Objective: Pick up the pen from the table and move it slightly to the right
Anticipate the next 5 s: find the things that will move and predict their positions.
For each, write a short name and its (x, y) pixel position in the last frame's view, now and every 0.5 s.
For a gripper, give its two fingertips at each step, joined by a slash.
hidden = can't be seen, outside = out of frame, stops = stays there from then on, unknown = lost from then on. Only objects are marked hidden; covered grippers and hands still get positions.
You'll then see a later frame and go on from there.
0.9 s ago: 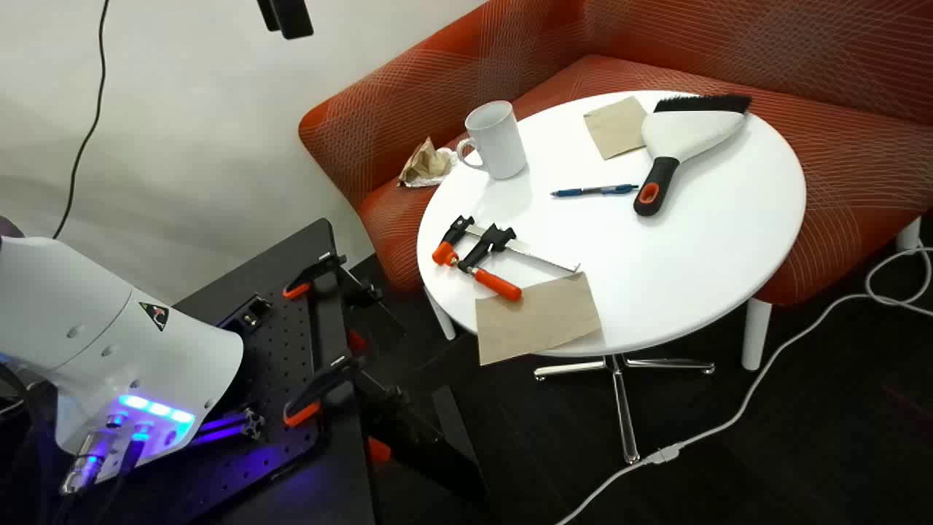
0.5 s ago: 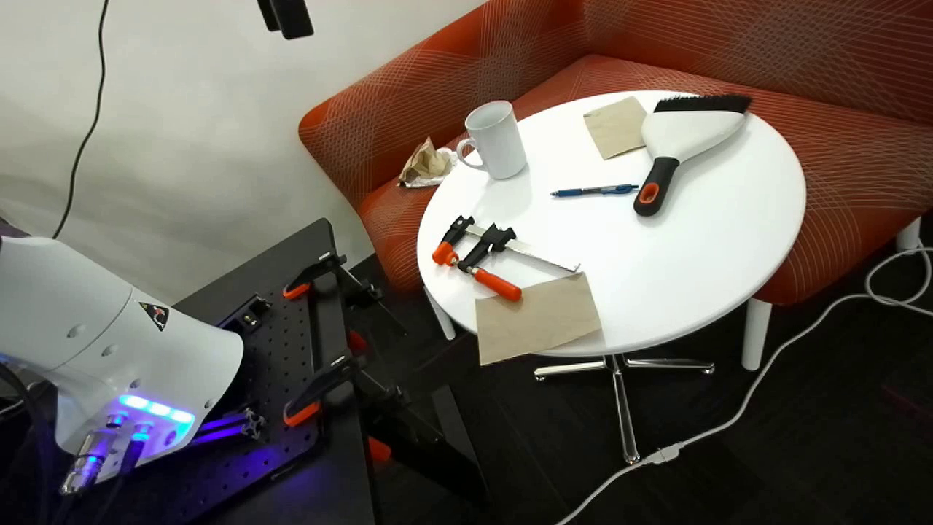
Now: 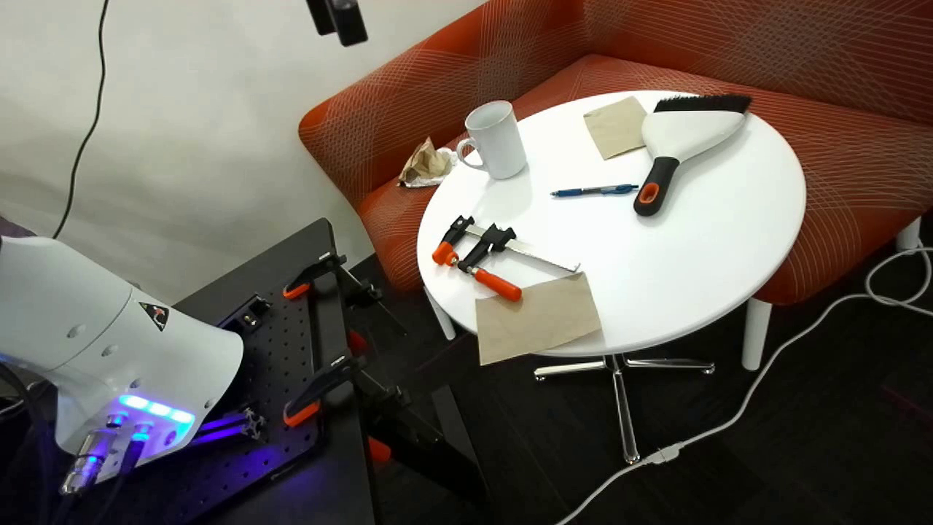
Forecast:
gripper: (361, 42)/(334, 32) (469, 68)/(442, 45) (540, 107)/(523, 77) (573, 133)/(559, 102) (575, 133)/(561, 102) (590, 153)/(581, 118) (596, 175)/(591, 140) (603, 189)/(601, 154) (609, 198)/(607, 164) (614, 198)/(613, 180) (617, 192)/(617, 186)

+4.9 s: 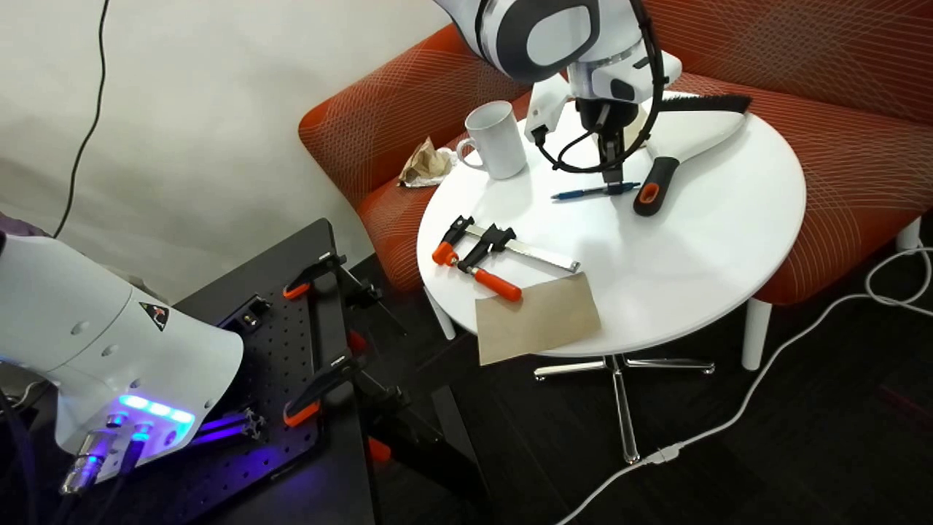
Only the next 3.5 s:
blue pen: (596, 191) (595, 186) (583, 181) (616, 207) (631, 240) (646, 260) (669, 261) (669, 261)
gripper: (616, 192)/(616, 186) (613, 186)/(614, 180) (596, 185)/(599, 178) (628, 218)/(635, 209) (642, 258)/(651, 251) (655, 276)/(665, 269) (649, 284)/(689, 252) (654, 280)/(710, 231)

